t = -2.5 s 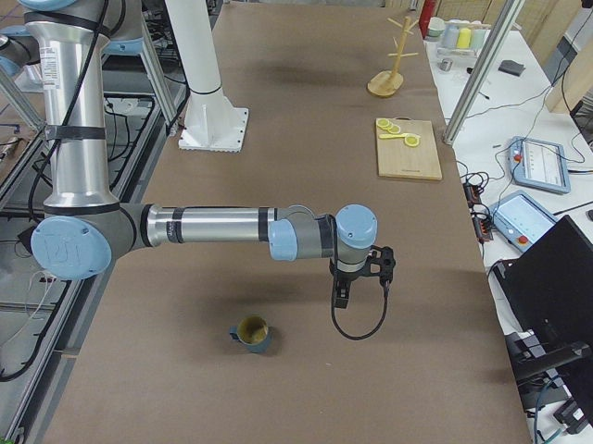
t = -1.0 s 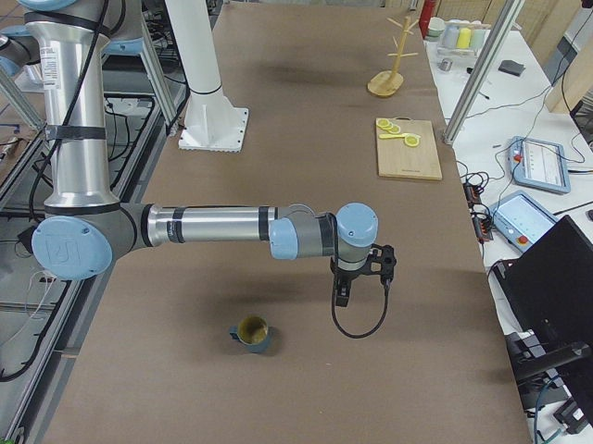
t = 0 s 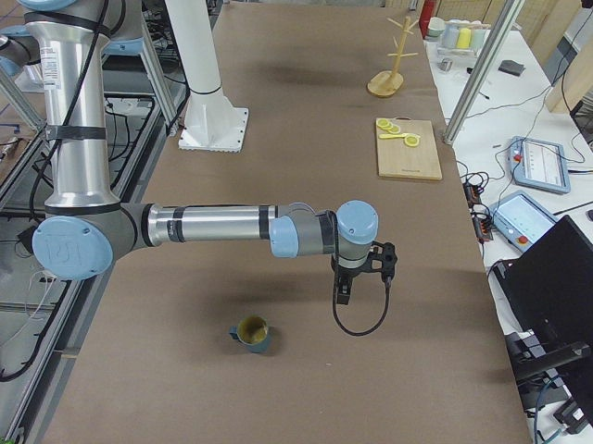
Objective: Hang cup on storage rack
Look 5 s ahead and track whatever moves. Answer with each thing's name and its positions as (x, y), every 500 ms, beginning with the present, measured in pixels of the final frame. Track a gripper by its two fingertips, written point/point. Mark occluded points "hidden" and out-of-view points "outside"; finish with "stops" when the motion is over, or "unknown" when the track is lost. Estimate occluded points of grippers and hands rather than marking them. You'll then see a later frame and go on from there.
robot's right gripper: (344, 265)/(342, 297) (346, 264)/(343, 295) (345, 263)/(343, 294) (331, 278)/(328, 312) (288, 306)/(281, 340) (270, 320)/(262, 355) (260, 332)/(253, 368) (257, 325)/(251, 360) (252, 326)/(247, 361) (251, 328)/(246, 360) (255, 335)/(252, 355)

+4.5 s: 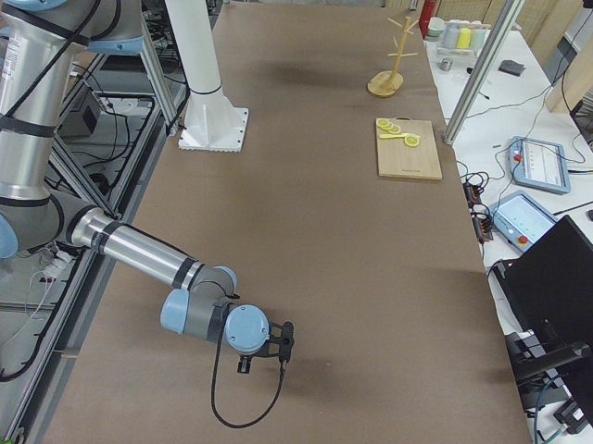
dark teal cup with yellow interior: hidden hidden hidden hidden (322, 196) (346, 133) (343, 124) (340, 114) (335, 118) (329, 123) (326, 124)
robot's right gripper: (252, 329)/(247, 359) (255, 335)/(252, 354) (265, 334)/(265, 335) (285, 281)/(284, 283) (324, 198)/(323, 199) (340, 134)/(339, 135) (332, 114)/(331, 114) (332, 111)/(331, 112) (329, 115)/(328, 116) (321, 123)/(321, 123) (321, 118)/(316, 120)

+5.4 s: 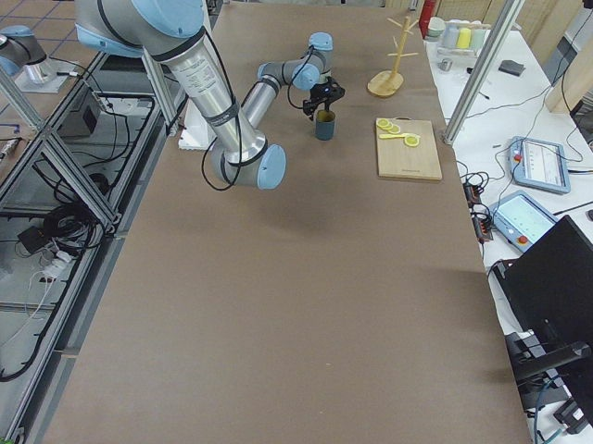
dark teal cup with yellow interior: (324, 125) (324, 125) (324, 125) (324, 125) (324, 125) (324, 125) (325, 125) (326, 124) (327, 122) (344, 103) (368, 77)
robot's left gripper: outside outside/(347, 1) (361, 17)/(351, 25) (355, 54)/(342, 59) (335, 90)/(321, 94) (322, 102)/(307, 105) (322, 111)/(307, 116) (323, 114)/(311, 118) (320, 115)/(317, 116) (325, 101)/(322, 101) (352, 73)/(351, 73)
robot's right gripper: (325, 113)/(312, 120) (329, 104)/(316, 118) (337, 109)/(327, 126) (346, 120)/(338, 138) (351, 128)/(344, 146) (353, 131)/(347, 149) (354, 132)/(348, 150) (354, 132)/(348, 150) stops

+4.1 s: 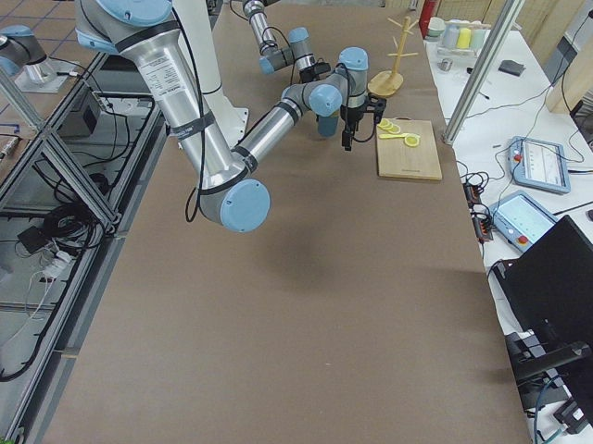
dark teal cup with yellow interior: (327, 122) (351, 96) (374, 71) (389, 57) (402, 47) (410, 43) (418, 38) (419, 35) (419, 33) (418, 31) (414, 35)
robot's left gripper: (321, 113)/(318, 114) (330, 94)/(327, 95) (360, 67)/(359, 66) (379, 49)/(380, 47) (389, 47)/(391, 45) (402, 40)/(405, 37) (407, 36)/(410, 33) (409, 34)/(412, 30) (410, 28)/(413, 23) (409, 27)/(412, 22) (403, 32)/(406, 28)
robot's right gripper: (355, 132)/(348, 150) (358, 131)/(352, 149) (359, 130)/(354, 149) (363, 134)/(363, 154) (366, 139)/(367, 160) stops

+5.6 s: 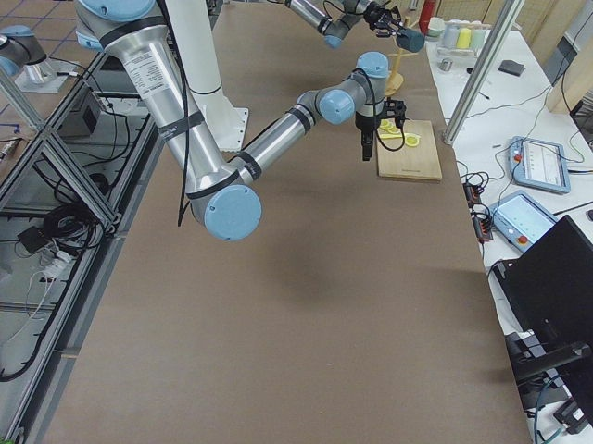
robot's left gripper: (401, 33)/(404, 29) (398, 33)/(401, 28) (395, 32)/(398, 28) (396, 32)/(399, 28) (396, 31)/(399, 27) (395, 33)/(401, 25) (391, 29)/(404, 10) (381, 2)/outside outside outside outside
robot's right gripper: (365, 139)/(366, 160) (365, 139)/(366, 160) (365, 139)/(366, 159) (365, 139)/(366, 159) (365, 139)/(366, 159) (365, 138)/(366, 158) (365, 138)/(366, 158) (365, 138)/(366, 158) (365, 143)/(365, 163) (370, 161)/(369, 183) (376, 205)/(377, 229)

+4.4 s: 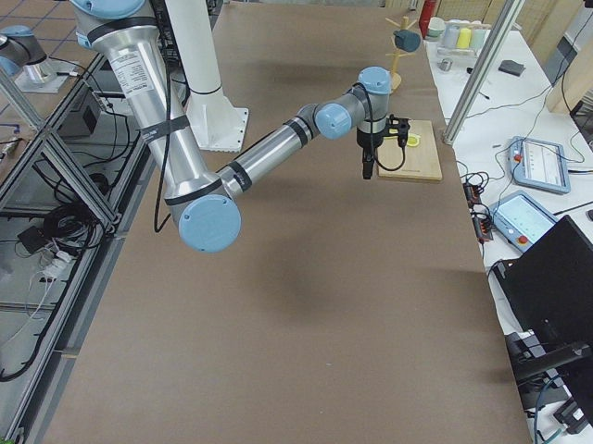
robot's right gripper: (368, 157)/(367, 178) (377, 196)/(377, 220) (366, 238)/(366, 264) (348, 265)/(344, 293) (343, 282)/(337, 313) (343, 280)/(337, 311) (345, 279)/(339, 310) (347, 280)/(342, 312) (349, 273)/(344, 304) (346, 269)/(341, 300) (346, 268)/(341, 299)

